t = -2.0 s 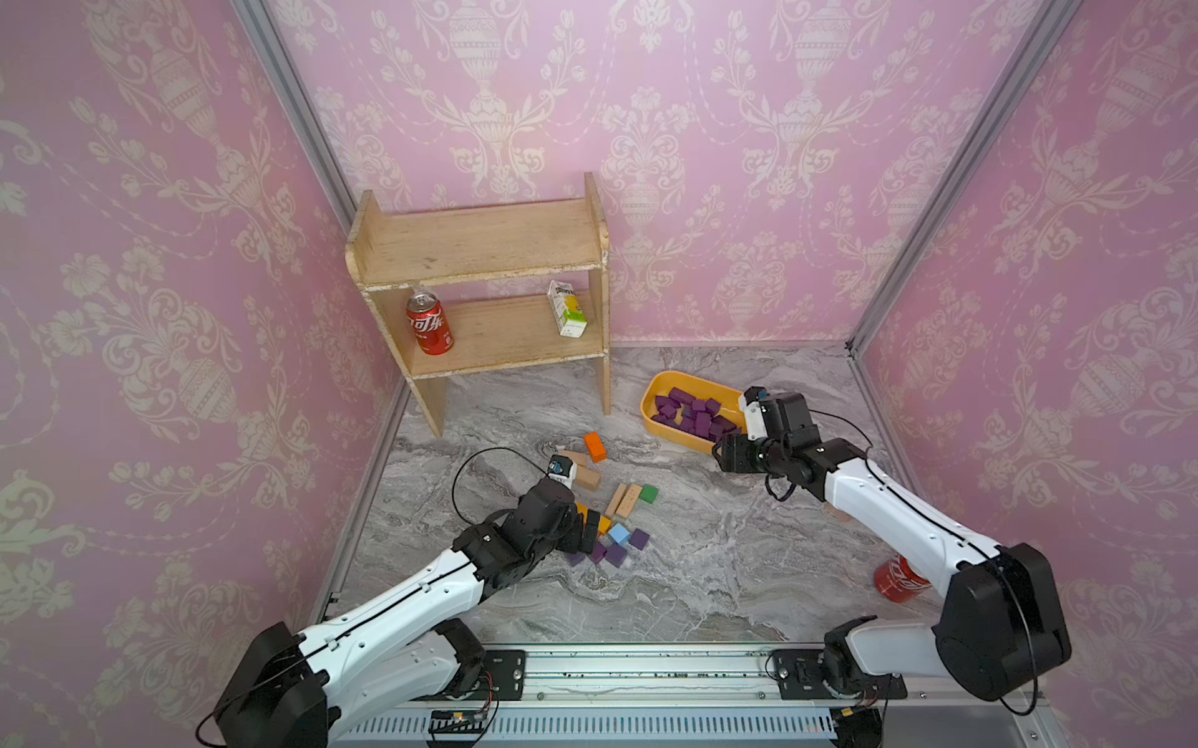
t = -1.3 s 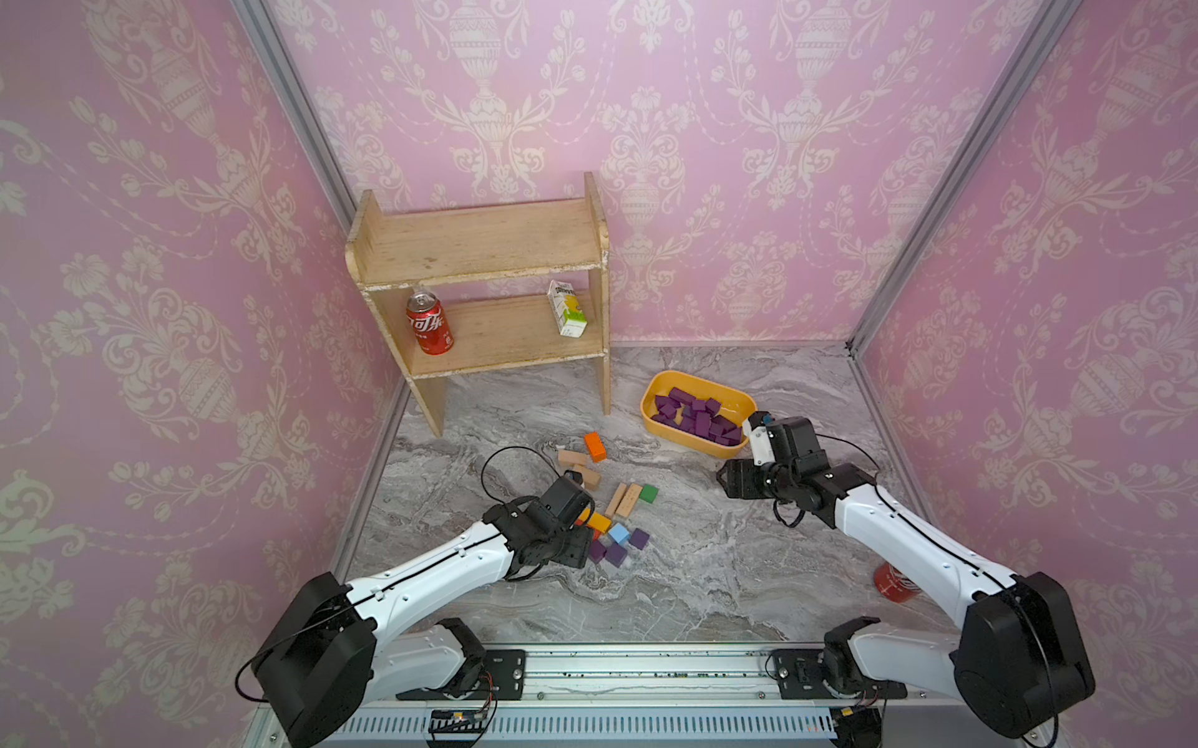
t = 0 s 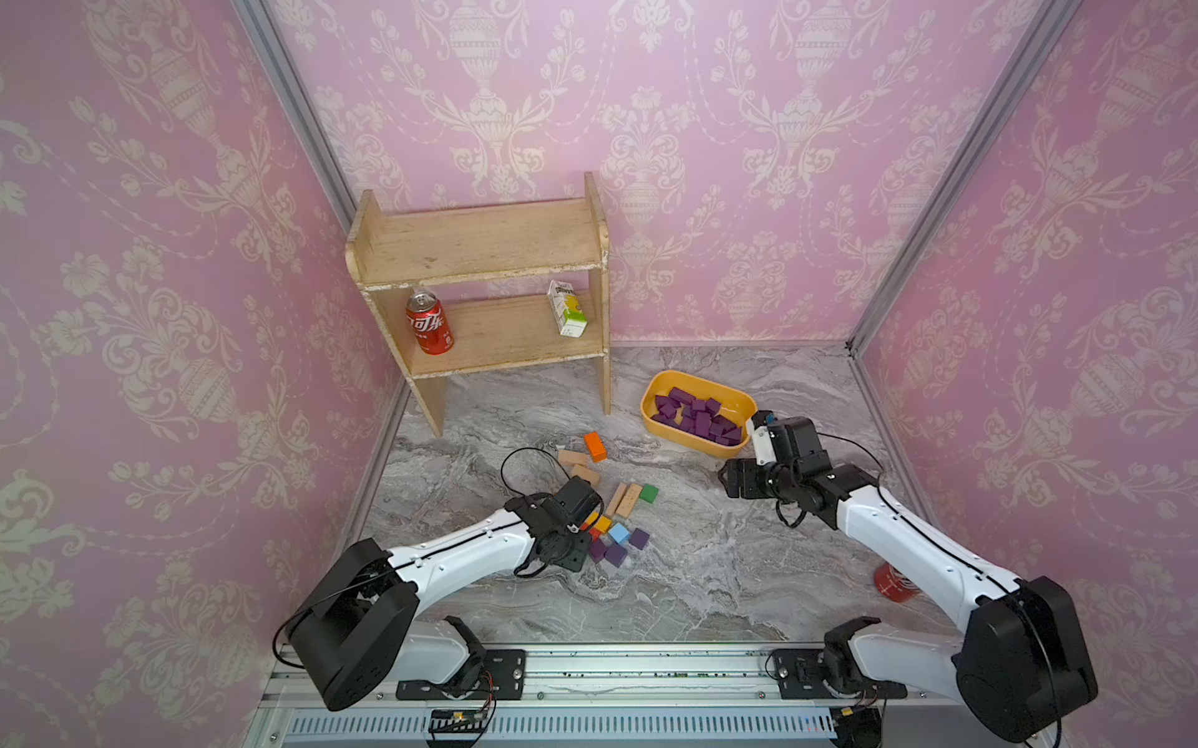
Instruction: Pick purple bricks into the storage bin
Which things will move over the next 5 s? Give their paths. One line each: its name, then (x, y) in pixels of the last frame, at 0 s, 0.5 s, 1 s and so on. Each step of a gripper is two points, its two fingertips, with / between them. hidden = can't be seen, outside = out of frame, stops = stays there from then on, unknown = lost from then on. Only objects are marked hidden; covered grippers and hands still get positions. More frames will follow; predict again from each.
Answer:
robot's left gripper: (558, 545)/(580, 553) (558, 548)/(579, 554) (565, 543)/(581, 546) (596, 470)/(613, 473) (652, 419)/(667, 424) (676, 402)/(690, 407) (666, 394)/(700, 406) (644, 403)/(687, 418) (580, 423)/(629, 435) (535, 473)/(586, 480) (524, 489)/(574, 494)
robot's right gripper: (719, 474)/(757, 473) (719, 474)/(757, 473) (719, 475)/(757, 473) (718, 479)/(757, 477) (721, 487)/(765, 485) (720, 486)/(764, 486) (720, 486)/(763, 487) (716, 487)/(759, 487) (690, 500)/(730, 492) (650, 542)/(678, 523) (642, 542)/(663, 523)

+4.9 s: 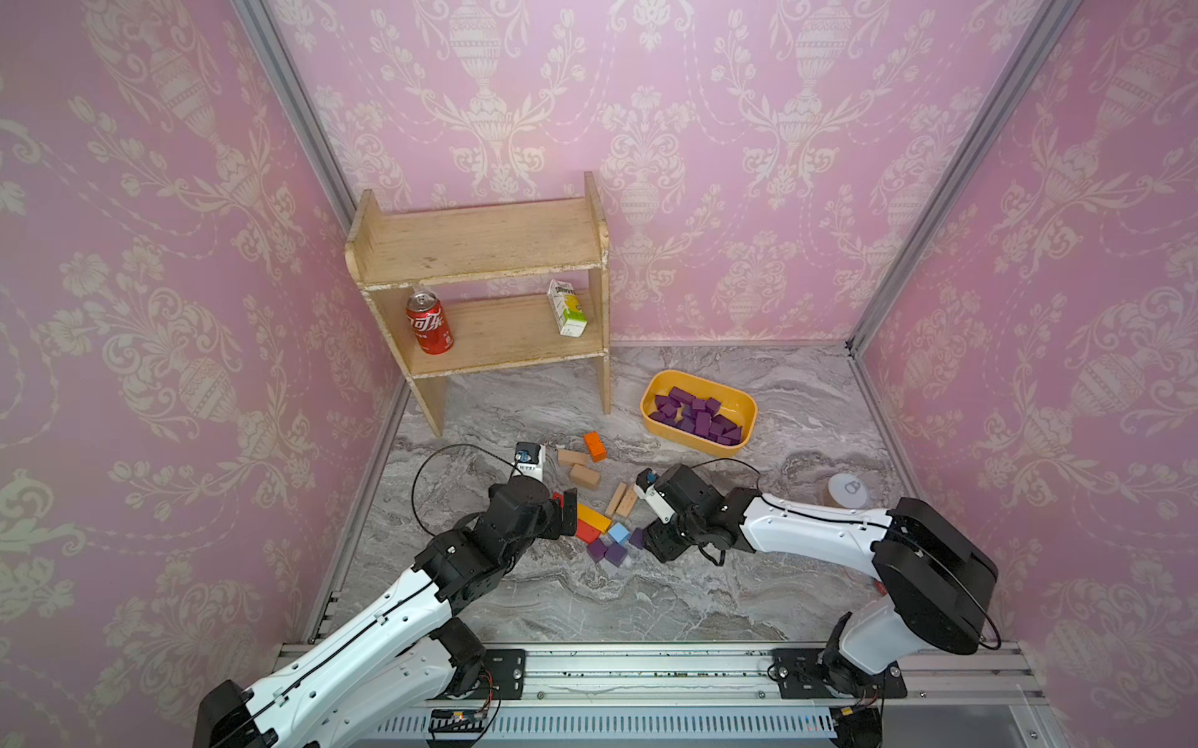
purple cube brick: (638, 539) hidden hidden hidden hidden hidden (683, 410) stops
robot's left gripper: (524, 487)/(575, 493) (521, 494)/(571, 499) (520, 495)/(571, 500) (521, 495)/(572, 499) (532, 490)/(582, 497) (548, 496)/(595, 509) (553, 517)/(597, 531) (567, 541)/(596, 552) (573, 536)/(600, 548) (574, 540)/(599, 551) (581, 540)/(605, 553)
robot's right gripper: (643, 543)/(665, 525) (637, 539)/(656, 523) (634, 541)/(649, 527) (641, 526)/(652, 517) (666, 417)/(679, 414) (671, 402)/(700, 402) (690, 432)/(722, 430) (704, 466)/(737, 462) (712, 480)/(746, 476) (720, 485)/(757, 479) (723, 485)/(761, 479)

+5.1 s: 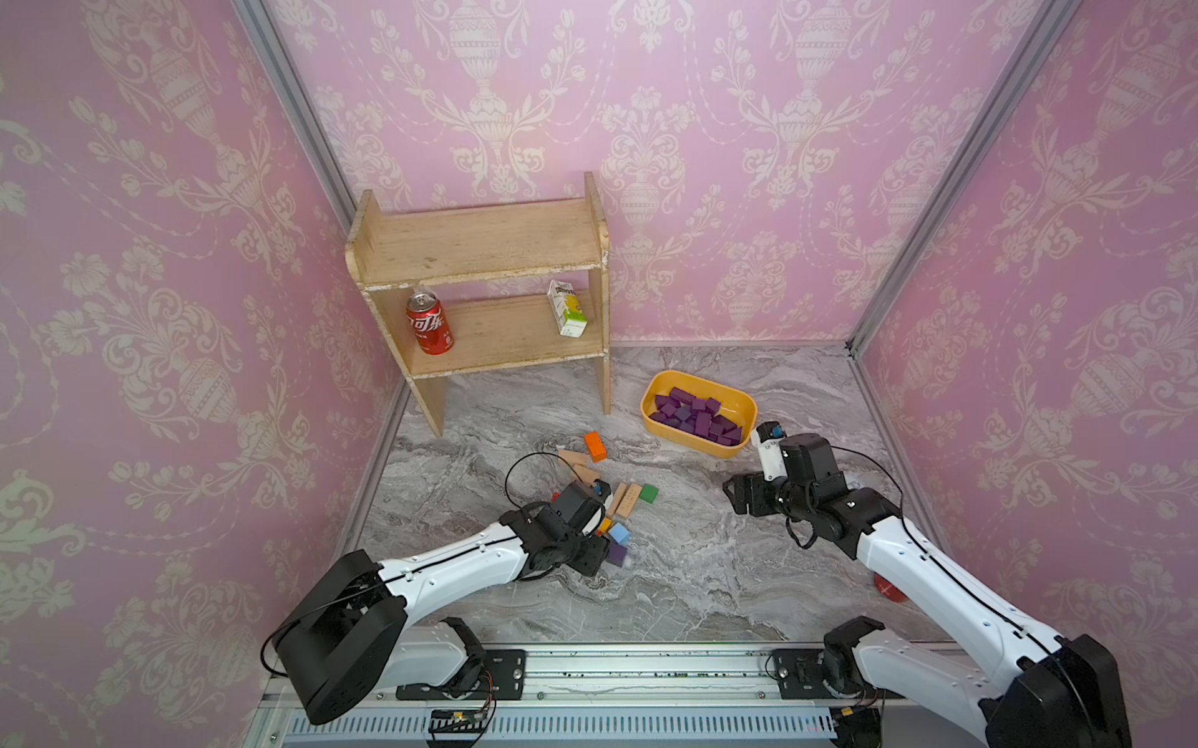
robot's left gripper: (582, 540)/(606, 554) (586, 540)/(608, 553) (590, 542)/(608, 554) (594, 527)/(607, 536) (605, 502)/(617, 511) (631, 454)/(644, 463) (666, 401)/(678, 409) (653, 383)/(690, 406) (597, 407)/(642, 426) (518, 469)/(570, 476) (509, 482)/(561, 488)
robot's right gripper: (724, 485)/(762, 480) (724, 486)/(762, 480) (725, 485)/(764, 480) (737, 472)/(779, 469) (734, 459)/(777, 457) (732, 459)/(774, 457) (733, 466)/(775, 467) (723, 482)/(763, 482) (687, 511)/(723, 502) (644, 539)/(672, 522) (619, 556)/(643, 538)

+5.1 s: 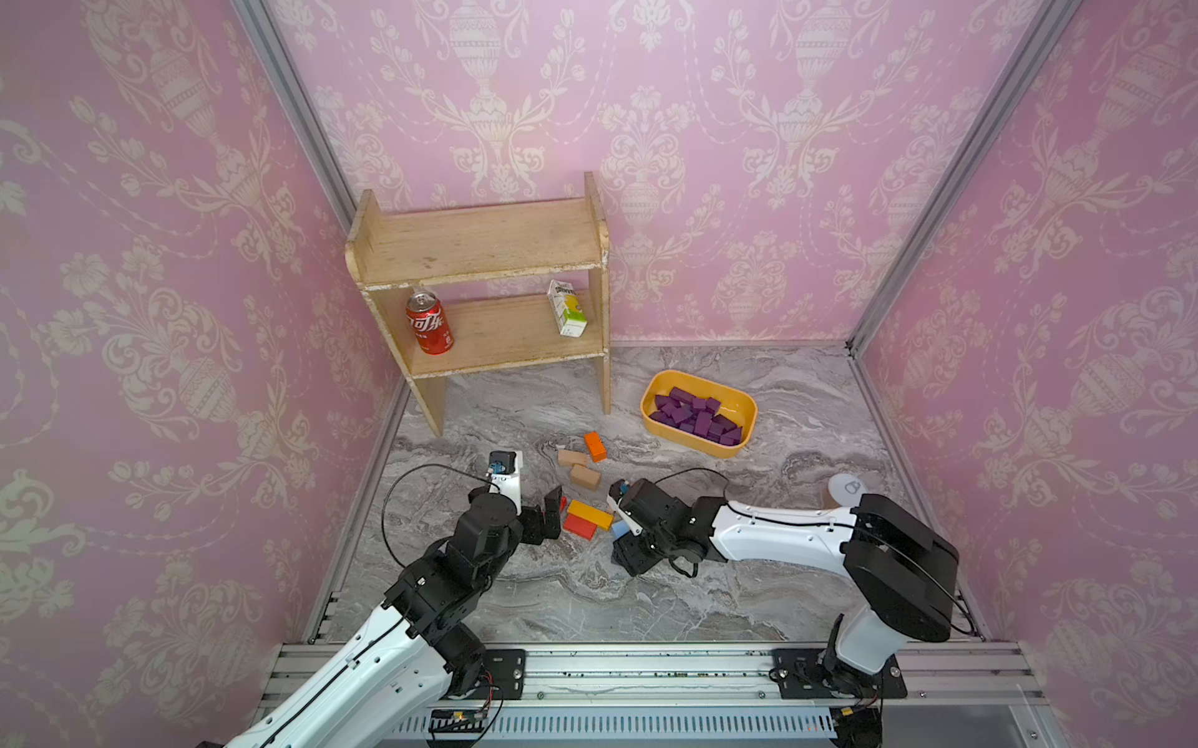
robot's right gripper: (616, 556)/(640, 539) (621, 561)/(643, 544) (619, 557)/(636, 544) (624, 554)/(637, 543) (657, 481)/(673, 474) (689, 443)/(705, 440) (662, 503)/(684, 492) (644, 565)/(665, 543) (630, 562)/(650, 541) (630, 556)/(644, 542) (635, 545)/(645, 535)

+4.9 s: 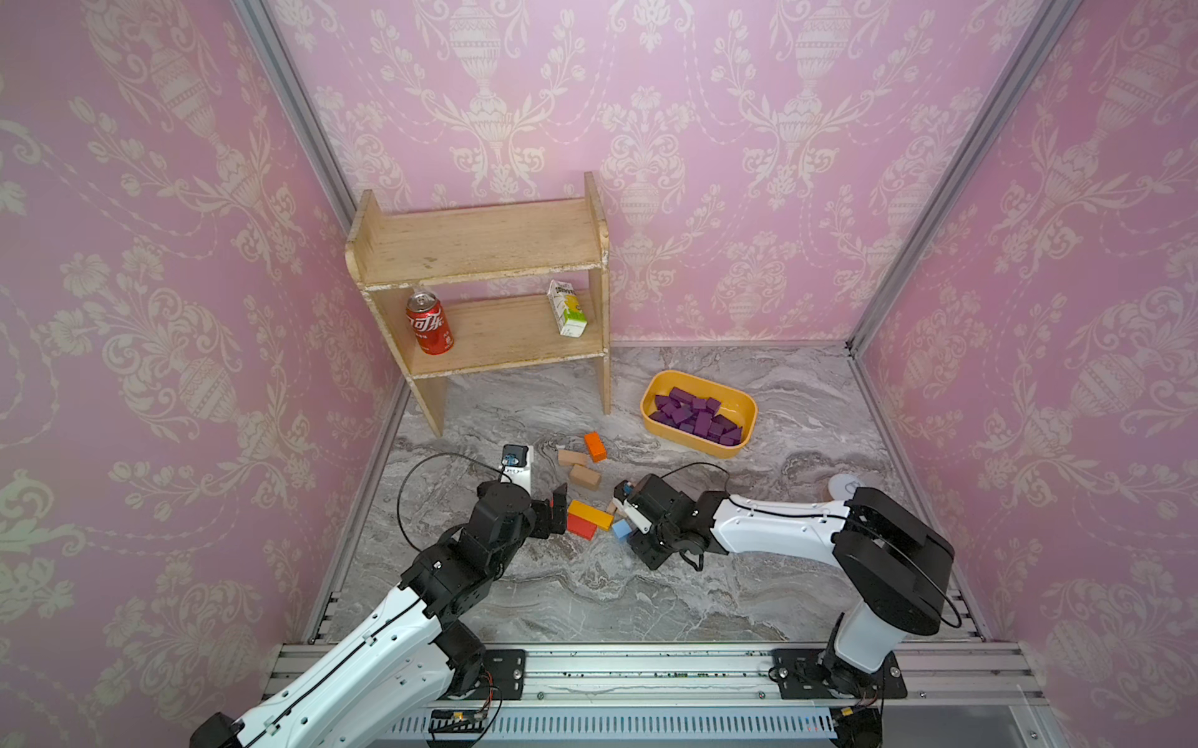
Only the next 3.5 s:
robot's left gripper: (514, 480)/(566, 487) (513, 480)/(564, 487) (496, 475)/(550, 481) (483, 465)/(537, 471) (466, 463)/(518, 463) (477, 459)/(525, 462) (476, 450)/(524, 453) (457, 455)/(505, 453)
robot's right gripper: (635, 548)/(645, 538) (647, 519)/(658, 511) (675, 405)/(689, 402) (699, 401)/(737, 398) (764, 440)/(809, 442) (778, 436)/(825, 444) (761, 439)/(807, 440) (757, 446)/(803, 445)

